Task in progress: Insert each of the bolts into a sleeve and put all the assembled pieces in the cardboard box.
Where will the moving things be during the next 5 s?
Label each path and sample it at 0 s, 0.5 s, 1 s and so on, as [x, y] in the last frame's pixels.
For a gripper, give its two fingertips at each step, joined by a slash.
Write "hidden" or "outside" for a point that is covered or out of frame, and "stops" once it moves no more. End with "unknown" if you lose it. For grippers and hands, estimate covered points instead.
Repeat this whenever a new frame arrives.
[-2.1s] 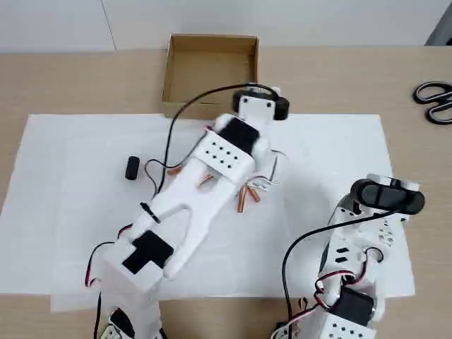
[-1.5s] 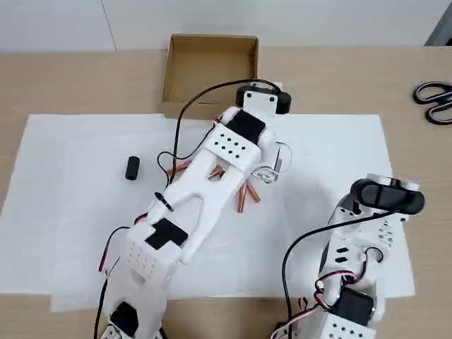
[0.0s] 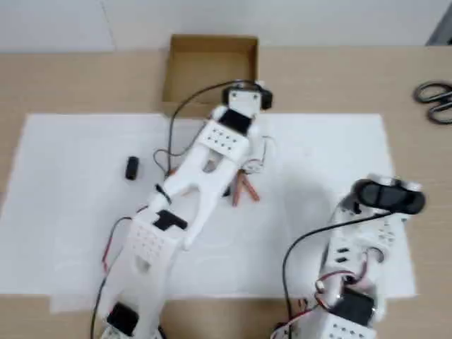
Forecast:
copper bolt: [239, 183] [240, 172] [241, 159] [229, 147] [172, 138] [158, 135] [197, 141] [213, 143] [214, 142] [225, 149] [225, 149]
black sleeve: [361, 191] [332, 186] [301, 182] [272, 176] [248, 167] [228, 170] [233, 167] [235, 166] [234, 167] [227, 172] [227, 172]
left gripper: [235, 177]/[244, 178] [236, 163]/[244, 165] [236, 149]/[246, 151] [222, 133]/[233, 135] [157, 114]/[172, 115] [140, 119]/[157, 119] [182, 126]/[198, 128] [198, 130]/[215, 133] [200, 129]/[217, 131] [211, 134]/[228, 138] [211, 134]/[228, 138]
right gripper: [354, 191]/[368, 191] [324, 186]/[339, 185] [293, 181]/[308, 178] [263, 175]/[279, 170] [239, 167]/[255, 158] [218, 171]/[235, 159] [223, 169]/[240, 157] [225, 168]/[242, 156] [224, 169]/[241, 157] [218, 174]/[235, 162] [218, 174]/[235, 162]

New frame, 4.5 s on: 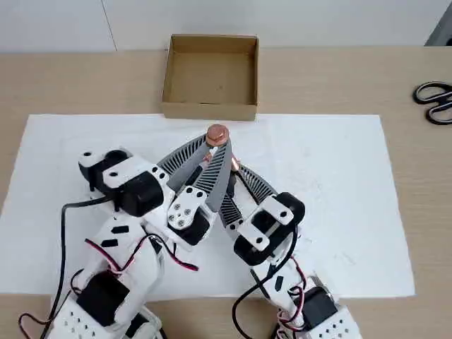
copper bolt: [225, 149] [225, 149] [225, 149] [225, 150] [228, 157] [230, 160] [237, 163] [246, 166] [287, 132] [266, 62] hidden
black sleeve: [227, 172] [227, 172] [235, 168] [231, 171] [230, 171] [230, 170] [237, 169] [246, 167] [287, 136] [266, 66] hidden
left gripper: [211, 134]/[228, 138] [211, 134]/[228, 138] [212, 133]/[229, 139] [213, 133]/[230, 141] [215, 141]/[231, 149] [211, 149]/[231, 157] [162, 134]/[191, 140] [102, 114]/[141, 117] [111, 144]/[117, 145] [114, 156]/[119, 157] [114, 156]/[118, 157]
right gripper: [218, 174]/[235, 162] [218, 174]/[235, 162] [226, 170]/[242, 157] [222, 172]/[238, 160] [221, 173]/[237, 161] [222, 172]/[237, 160] [228, 170]/[245, 158] [235, 167]/[254, 155] [276, 131]/[297, 122] [257, 66]/[274, 59] [225, 47]/[239, 41]

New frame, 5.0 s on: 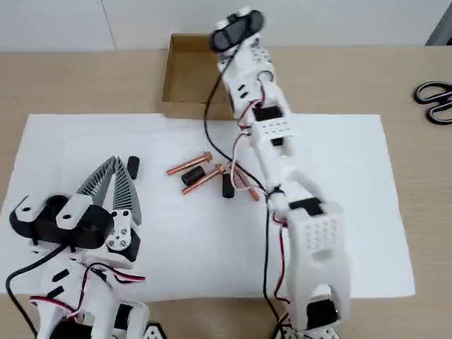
right gripper: [225, 47]/[239, 41] [222, 57]/[234, 49] [225, 57]/[249, 43] [227, 58]/[265, 37] [230, 25]/[277, 16] [210, 23]/[277, 8] [323, 47]/[396, 16] [286, 79]/[346, 69] [231, 146]/[270, 136] [216, 178]/[247, 167] [212, 189]/[242, 179]

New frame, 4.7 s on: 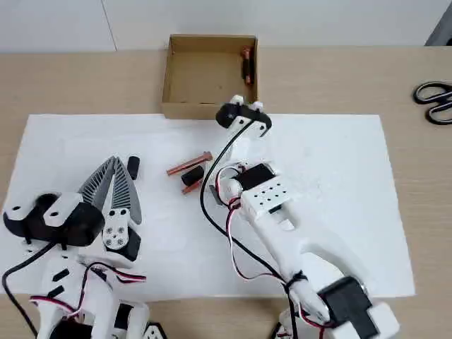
black sleeve: hidden hidden hidden [222, 183] [245, 175] [267, 167] [291, 159] [315, 152] [315, 156] stops
left gripper: [113, 157]/[118, 157] [113, 157]/[118, 157] [113, 157]/[118, 157] [113, 157]/[118, 157] [125, 162]/[130, 162] [138, 167]/[143, 168] [145, 167]/[150, 168] [143, 160]/[149, 161] [192, 146]/[201, 144] [218, 150]/[235, 145] [225, 164]/[247, 157]
right gripper: [213, 186]/[244, 175] [212, 191]/[241, 182] [213, 187]/[235, 180] [214, 184]/[230, 179] [236, 176]/[252, 172] [259, 168]/[275, 164] [281, 160]/[299, 157] [305, 152]/[323, 149] [306, 156]/[324, 154] stops

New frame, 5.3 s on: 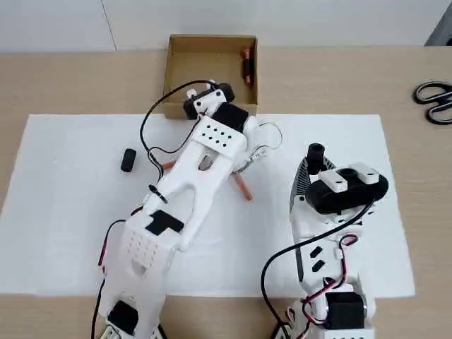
copper bolt: [238, 178] [238, 178] [238, 178] [237, 177] [251, 159] [249, 132] [206, 117] [191, 116] [201, 123] [211, 131] [223, 143]
black sleeve: [316, 158] [316, 158] [316, 158] [316, 158] [316, 158] [286, 163] [250, 166] [236, 167] stops
left gripper: [225, 170]/[247, 162] [228, 178]/[258, 169] [225, 182]/[252, 173] [230, 176]/[239, 172] [244, 155]/[253, 151] [243, 126]/[253, 122] [197, 109]/[210, 102] [180, 107]/[195, 100] [190, 113]/[206, 109] [200, 120]/[217, 117] [215, 133]/[230, 131]
right gripper: [306, 158]/[325, 157] [306, 158]/[325, 157] [306, 158]/[325, 157] [306, 158]/[325, 157] [306, 158]/[325, 157] [276, 165]/[294, 160] [242, 169]/[259, 160] [227, 171]/[244, 160] stops

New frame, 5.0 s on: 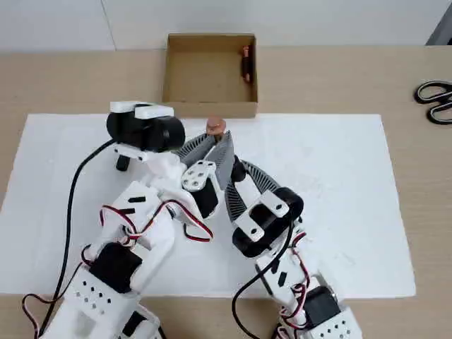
copper bolt: [223, 143] [229, 160] [236, 172] [271, 149] [269, 90] hidden hidden hidden hidden [240, 82] [240, 82]
black sleeve: [235, 169] [235, 169] [236, 171] [272, 153] [270, 96] hidden hidden hidden hidden [239, 81] [239, 81]
left gripper: [215, 133]/[230, 131] [222, 153]/[237, 150] [182, 125]/[237, 141] [127, 121]/[134, 121] [130, 128]/[136, 129] [130, 128]/[137, 129] [131, 129]/[137, 129] [131, 129]/[137, 129] [125, 130]/[131, 130] [87, 151]/[92, 151] [15, 200]/[17, 199]
right gripper: [226, 172]/[243, 161] [226, 173]/[243, 161] [225, 174]/[243, 162] [261, 153]/[280, 144] [258, 99]/[279, 90] [248, 90]/[267, 82] [238, 80]/[255, 74] [229, 73]/[254, 61] [202, 84]/[239, 66] [160, 112]/[191, 96] [136, 127]/[165, 111]

